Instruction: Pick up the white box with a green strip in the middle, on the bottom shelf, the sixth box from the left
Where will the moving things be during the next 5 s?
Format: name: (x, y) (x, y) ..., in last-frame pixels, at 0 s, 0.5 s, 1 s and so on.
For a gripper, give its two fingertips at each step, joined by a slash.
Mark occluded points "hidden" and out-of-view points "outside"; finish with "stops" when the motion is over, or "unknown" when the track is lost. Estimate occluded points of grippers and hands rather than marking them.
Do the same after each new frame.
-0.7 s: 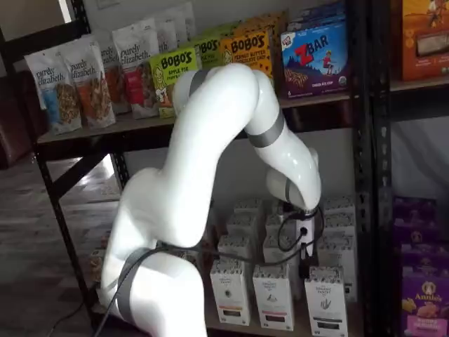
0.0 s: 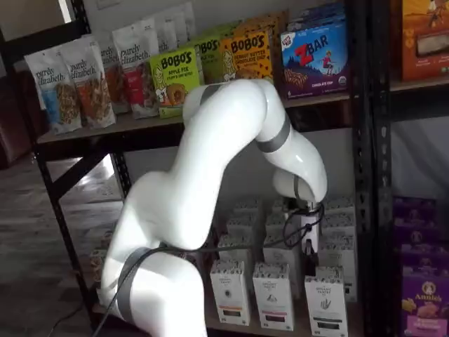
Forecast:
white box with green strip: (326, 303) (326, 303) (326, 303) (326, 303) (326, 303) (326, 303) (326, 303) (326, 305) (326, 306) (319, 308) (305, 304)
gripper: (311, 268)/(312, 247) (314, 273)/(315, 253) (315, 277)/(316, 256) (316, 283)/(317, 263) (317, 287)/(318, 267) (317, 291)/(318, 270) (317, 291)/(318, 273) (318, 290)/(319, 275) (318, 290)/(319, 276) (310, 291)/(311, 276) (295, 287)/(297, 271)

